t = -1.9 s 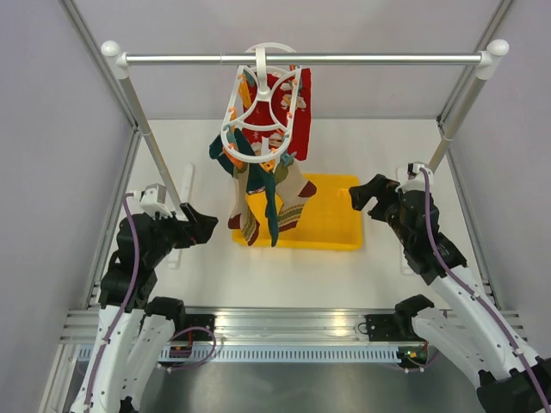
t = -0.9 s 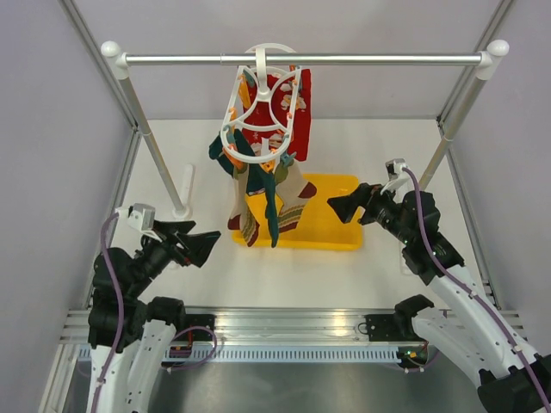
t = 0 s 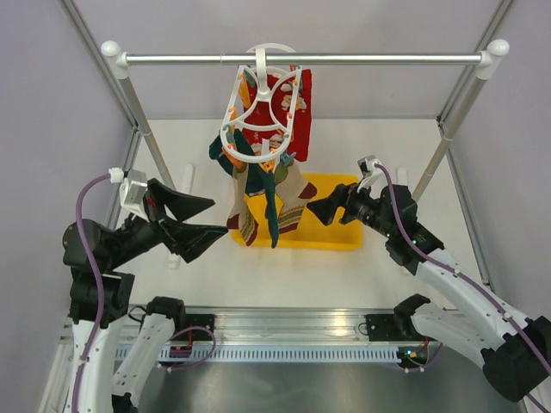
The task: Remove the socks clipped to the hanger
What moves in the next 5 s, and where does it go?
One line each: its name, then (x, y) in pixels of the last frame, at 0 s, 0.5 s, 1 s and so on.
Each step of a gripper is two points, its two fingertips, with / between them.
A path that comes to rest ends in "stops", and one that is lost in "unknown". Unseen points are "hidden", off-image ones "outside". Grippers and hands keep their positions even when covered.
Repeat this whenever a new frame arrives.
beige striped sock: (293, 195) (292, 194) (292, 194) (289, 192) (288, 194) (280, 194) (285, 196) (286, 199) (296, 203) (310, 206) (320, 207)
red Christmas sock: (295, 114) (295, 114) (296, 115) (298, 115) (302, 117) (303, 118) (303, 118) (302, 118) (304, 122) (302, 120) (298, 116)
robot's left gripper: (215, 200)/(226, 223) (248, 196)/(253, 224) (288, 217)/(304, 243) (269, 201)/(291, 212) (265, 198)/(286, 208) (263, 194)/(282, 207) (265, 195)/(285, 207) (268, 195)/(290, 208) (267, 193)/(290, 210) (276, 190)/(296, 212) (276, 180)/(299, 201)
robot's right gripper: (308, 204)/(329, 197) (301, 200)/(321, 191) (297, 198)/(317, 187) (289, 203)/(305, 190) (282, 207)/(296, 194) (293, 203)/(301, 194) (285, 212)/(300, 197) (286, 212)/(288, 208) (303, 217)/(303, 217) (320, 227)/(320, 227) (331, 227)/(331, 227)

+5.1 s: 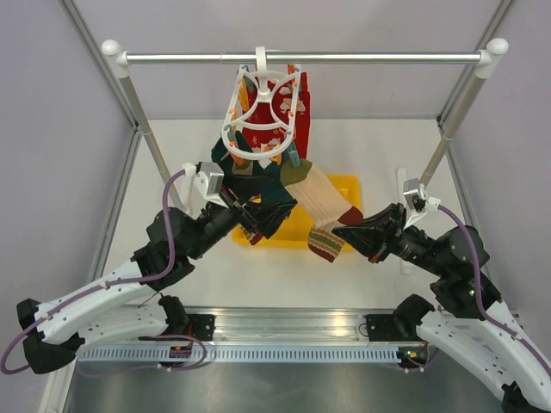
beige striped sock: (323, 207) (326, 208) (328, 208) (329, 207) (329, 207) (329, 208) (325, 211) (308, 212) (280, 214) (267, 220) (260, 227)
dark green Christmas sock: (269, 189) (275, 185) (278, 184) (284, 190) (288, 193) (282, 192) (280, 198) (265, 198) (250, 198) (241, 195) (239, 196)
beige striped sock: (246, 203) (253, 189) (267, 183) (269, 186) (270, 187) (265, 191) (256, 206) (241, 202) (230, 197) (221, 191) (220, 192)
dark green Christmas sock: (230, 153) (241, 153) (245, 152) (247, 152) (248, 152) (246, 154) (240, 158) (233, 157) (230, 149) (230, 148) (237, 149)
red Christmas sock: (297, 114) (298, 112) (296, 111) (293, 111) (290, 109) (288, 109) (289, 112) (300, 118) (304, 122) (308, 129) (312, 129)
red Christmas sock: (262, 118) (263, 115) (263, 113) (262, 111) (258, 109) (252, 109) (251, 111) (264, 118) (268, 118) (271, 121) (276, 122)
robot's left gripper: (273, 177)/(295, 198) (285, 168)/(304, 187) (292, 163)/(305, 181) (296, 160)/(303, 177) (295, 167)/(301, 187) (309, 172)/(315, 192) (285, 176)/(293, 196) (284, 210)/(290, 232) (297, 230)/(302, 252) (281, 244)/(281, 244) (275, 259)/(275, 259)
robot's right gripper: (333, 227)/(333, 227) (335, 228)/(335, 228) (336, 229)/(336, 229) (336, 230)/(336, 230) (334, 230)/(334, 230) (339, 230)/(339, 230) (334, 230)/(334, 230) (319, 224)/(319, 224) (286, 235)/(286, 235) (281, 233)/(286, 222) (270, 201)/(282, 179)

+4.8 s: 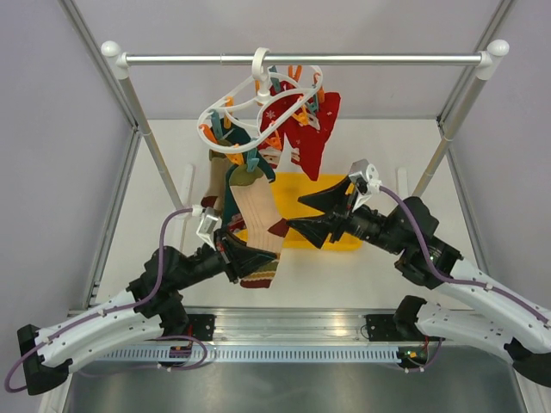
beige striped sock: (259, 225) (260, 231) (261, 234) (261, 235) (261, 235) (261, 250) (270, 258) (284, 236) (289, 215) (283, 219) (281, 221)
dark green Christmas sock: (237, 194) (242, 199) (245, 202) (244, 203) (245, 200) (251, 195) (256, 192) (256, 188) (272, 186) (286, 196) (286, 202)
dark green Christmas sock: (238, 151) (234, 146) (230, 146) (231, 146) (231, 146) (232, 146) (234, 146) (236, 145) (239, 142) (235, 142) (231, 140)
red Christmas sock: (313, 132) (311, 126) (309, 123) (312, 127) (311, 127) (310, 126) (311, 124) (311, 120) (314, 118) stops
red Christmas sock: (276, 123) (276, 119) (272, 117) (275, 119) (275, 118) (273, 115) (273, 114) (274, 113) stops
robot's left gripper: (276, 253)/(276, 253) (275, 264)/(275, 264) (274, 266)/(274, 266) (274, 268)/(274, 268) (275, 268)/(275, 268) (275, 268)/(275, 268) (279, 259)/(279, 259) (308, 215)/(308, 215) (306, 198)/(307, 198) (298, 197)/(316, 196) (290, 208)/(312, 210)
robot's right gripper: (286, 219)/(297, 199) (251, 185)/(264, 163) (252, 177)/(259, 152) (256, 169)/(259, 144) (250, 169)/(252, 147) (250, 159)/(250, 153) stops

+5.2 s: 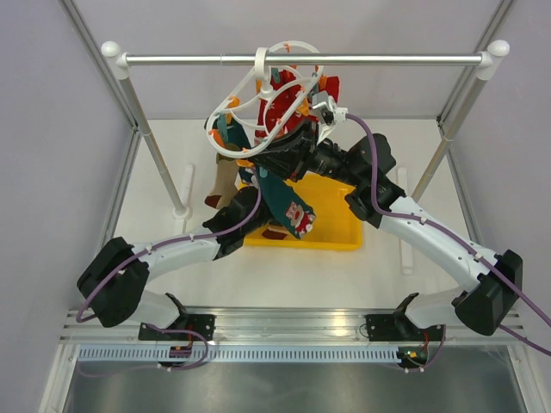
dark green Christmas sock: (286, 203) (283, 200) (276, 214) (273, 211) (269, 205) (246, 198) (246, 199) (245, 198) (245, 198) (247, 198) (256, 198)
dark green Christmas sock: (230, 139) (227, 139) (236, 150) (245, 151) (243, 154) (237, 147) stops
robot's left gripper: (288, 206)/(311, 208) (281, 202)/(305, 204) (274, 220)/(296, 224) (269, 229)/(290, 237) (262, 236)/(283, 243) (260, 239)/(277, 247) (256, 237)/(267, 244) (239, 215)/(252, 225) (233, 195)/(253, 205) (240, 192)/(258, 197) (253, 193)/(253, 193)

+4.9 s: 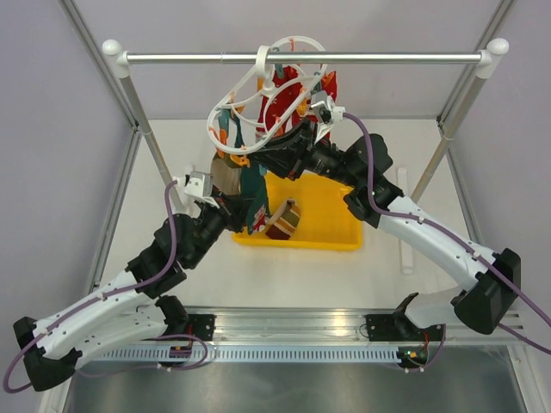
dark green Christmas sock: (256, 198) (261, 197) (265, 194) (267, 195) (271, 195) (269, 195) (269, 199) (269, 200) (266, 199) stops
beige striped sock: (226, 188) (235, 194) (240, 198) (242, 198) (244, 200) (243, 200) (241, 200) (238, 200) (237, 197) stops
red Christmas sock: (318, 112) (307, 114) (307, 117) (306, 119) (304, 116) (302, 120) (303, 119) (305, 122) (307, 112) (309, 116) (308, 118)
red Christmas sock: (278, 105) (270, 111) (269, 111) (267, 112) (265, 113) (264, 114) (265, 114) (266, 115) (269, 110) stops
robot's left gripper: (252, 194)/(253, 194) (258, 189)/(258, 189) (263, 190)/(263, 190) (266, 191)/(266, 191) (268, 190)/(268, 190) (269, 192)/(269, 192) (267, 192)/(267, 192) (256, 192)/(264, 195) (253, 184)/(267, 191) (251, 163)/(267, 170) (251, 153)/(267, 158)
robot's right gripper: (249, 152)/(251, 147) (258, 165)/(269, 146) (279, 188)/(295, 167) (265, 218)/(283, 196) (265, 220)/(285, 200) (265, 218)/(276, 205) (269, 216)/(269, 216) (273, 221)/(273, 221) (270, 219)/(270, 219) stops

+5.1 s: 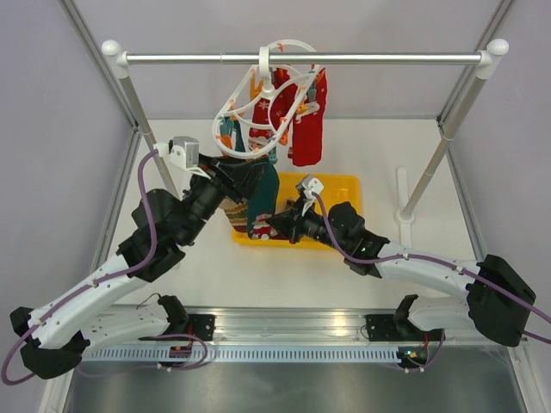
white oval clip hanger: (265, 102) (266, 99) (267, 99) (266, 99) (267, 98) (267, 95) (268, 92) (273, 94) (276, 103) (274, 109) (272, 109)
dark green Christmas sock: (263, 200) (263, 209) (283, 199) (304, 203) (308, 226) stops
beige striped sock: (234, 193) (232, 195) (233, 190) (234, 192) (234, 190) (236, 192) (236, 192) (239, 197) (245, 199) (249, 199) (251, 200)
dark green Christmas sock: (234, 148) (238, 149) (242, 154) (242, 156) (242, 155) (241, 153) (240, 151) (246, 152) (247, 155) (241, 156) (237, 156)
red Christmas sock: (308, 118) (311, 118) (316, 119) (313, 118) (313, 118) (310, 114) (310, 112) (316, 112) (319, 122) (316, 134) (310, 132)
red Christmas sock: (269, 110) (275, 110) (279, 111) (276, 111) (277, 110) (274, 107) (271, 103) (278, 105) (282, 117) (277, 129) (272, 127)
robot's left gripper: (252, 153)/(266, 157) (254, 150)/(259, 152) (255, 149)/(260, 151) (255, 149)/(260, 150) (257, 149)/(262, 151) (261, 148)/(266, 150) (266, 148)/(271, 149) (269, 148)/(274, 150) (256, 153)/(273, 160) (238, 173)/(253, 180) (222, 171)/(242, 178)
robot's right gripper: (268, 219)/(268, 219) (268, 221)/(268, 221) (290, 197)/(290, 197) (303, 189)/(315, 185) (271, 213)/(288, 199) (241, 219)/(255, 202) (230, 219)/(243, 205) (238, 213)/(238, 213) (246, 213)/(246, 213) (250, 214)/(250, 214) (254, 216)/(254, 216)

